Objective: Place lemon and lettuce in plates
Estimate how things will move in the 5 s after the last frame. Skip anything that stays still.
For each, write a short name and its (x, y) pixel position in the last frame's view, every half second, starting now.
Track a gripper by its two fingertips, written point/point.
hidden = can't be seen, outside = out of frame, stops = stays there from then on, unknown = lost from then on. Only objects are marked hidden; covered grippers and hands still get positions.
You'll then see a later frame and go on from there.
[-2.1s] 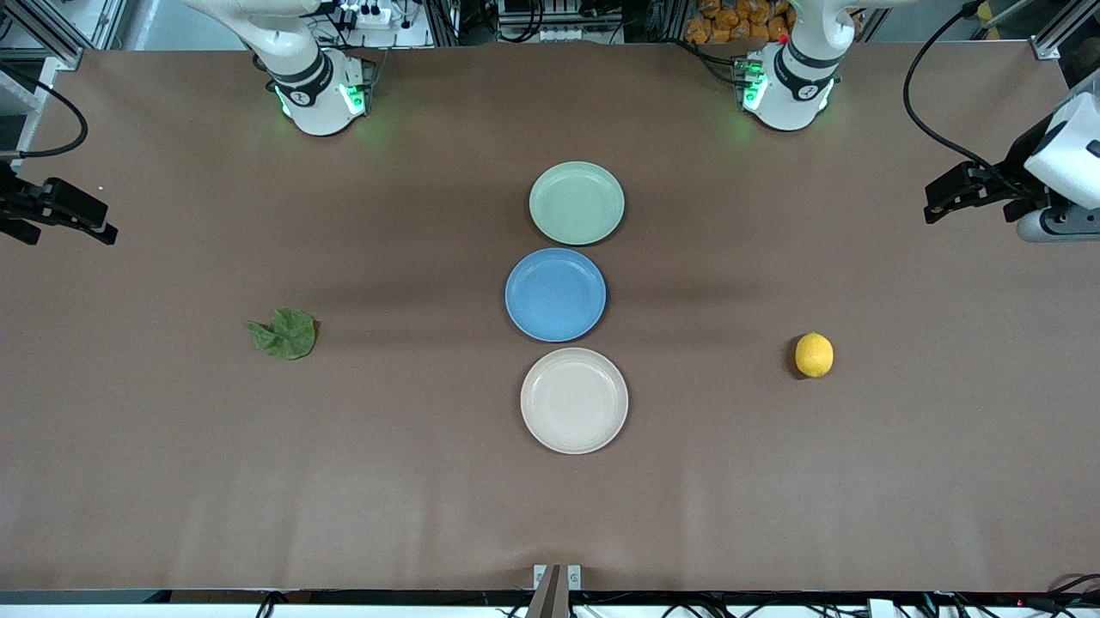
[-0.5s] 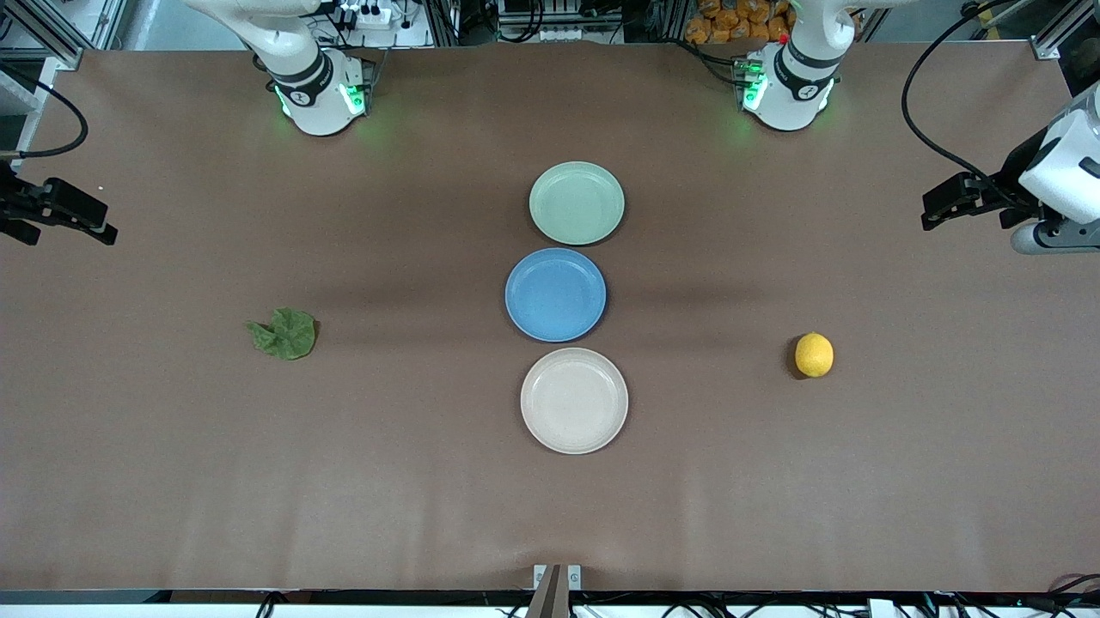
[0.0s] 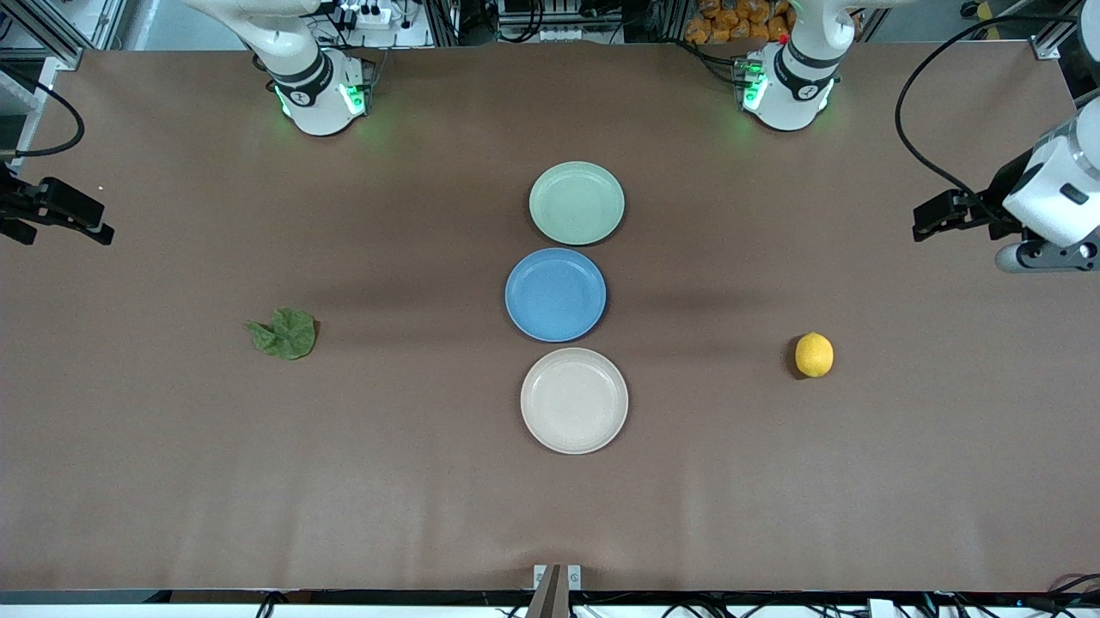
robot's left gripper: (917, 237)/(986, 234) (894, 274)/(958, 272) (865, 302)/(924, 300) (829, 324)/(883, 328) (824, 327)/(875, 334) (807, 344)/(855, 352) (796, 351)/(842, 361) (792, 352)/(836, 363) (787, 355)/(831, 365) (796, 361)/(823, 368) (799, 367)/(827, 374)
robot's right gripper: (37, 238)/(109, 238) (40, 242)/(111, 243) (81, 271)/(145, 271) (141, 306)/(196, 308) (171, 316)/(220, 321) (196, 322)/(241, 330) (212, 328)/(255, 336) (234, 329)/(276, 337) (242, 328)/(282, 336) (246, 325)/(286, 333) (264, 329)/(281, 333)

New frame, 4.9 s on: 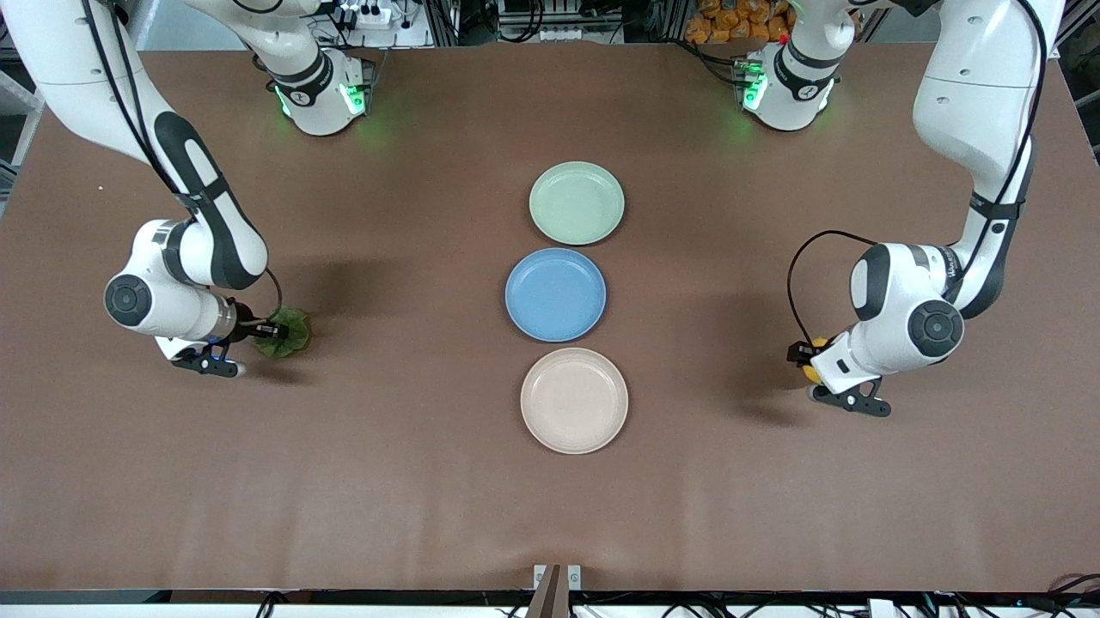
yellow lemon: (820, 360) (788, 366) (733, 367) (671, 368) (625, 373) (609, 383) (592, 393) (581, 399) stops
green lettuce leaf: (280, 331) (270, 327) (314, 316) (361, 293) (408, 262) (462, 227) (515, 193) (558, 179) (567, 204) stops
robot's left gripper: (797, 364)/(825, 371) (773, 374)/(803, 381) (712, 375)/(741, 379) (644, 375)/(674, 375) (594, 384)/(623, 382) (572, 391)/(600, 389) (569, 398)/(596, 395) (562, 402)/(605, 396) (566, 398)/(609, 391) (594, 394)/(639, 384) (656, 391)/(705, 384)
robot's right gripper: (259, 328)/(284, 333) (263, 325)/(266, 326) (307, 316)/(310, 316) (362, 299)/(366, 301) (408, 258)/(412, 260) (456, 223)/(460, 226) (513, 187)/(518, 190) (549, 166)/(555, 170) (545, 168)/(572, 188) (528, 190)/(564, 218) (455, 253)/(497, 277)

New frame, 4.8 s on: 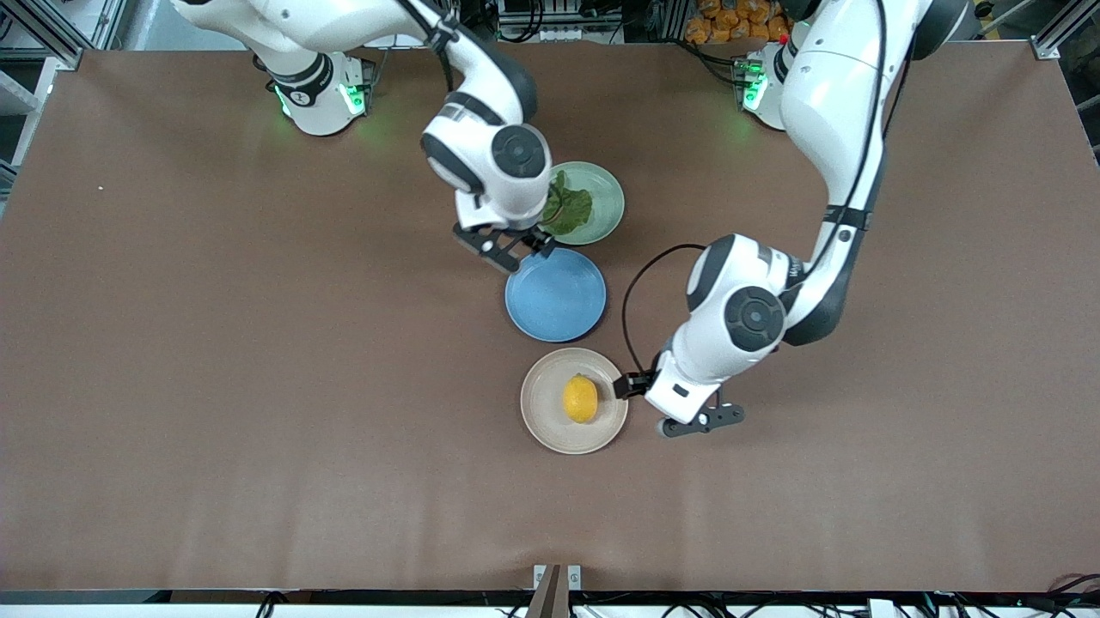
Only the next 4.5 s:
robot's left gripper: (624, 395)/(671, 385) (707, 385)/(758, 379) (772, 380)/(824, 377) (816, 383)/(867, 381) (816, 375)/(868, 373) (831, 318)/(887, 317) (866, 261)/(928, 260) (909, 213)/(980, 212) (916, 205)/(988, 208) (909, 217)/(981, 220)
robot's right gripper: (494, 225)/(533, 251) (401, 287)/(445, 310) (312, 316)/(360, 333) (212, 318)/(266, 322) (148, 302)/(208, 304) (95, 276)/(162, 279) (84, 254)/(155, 255) (88, 240)/(157, 240) (86, 228)/(156, 227) (77, 228)/(147, 228)

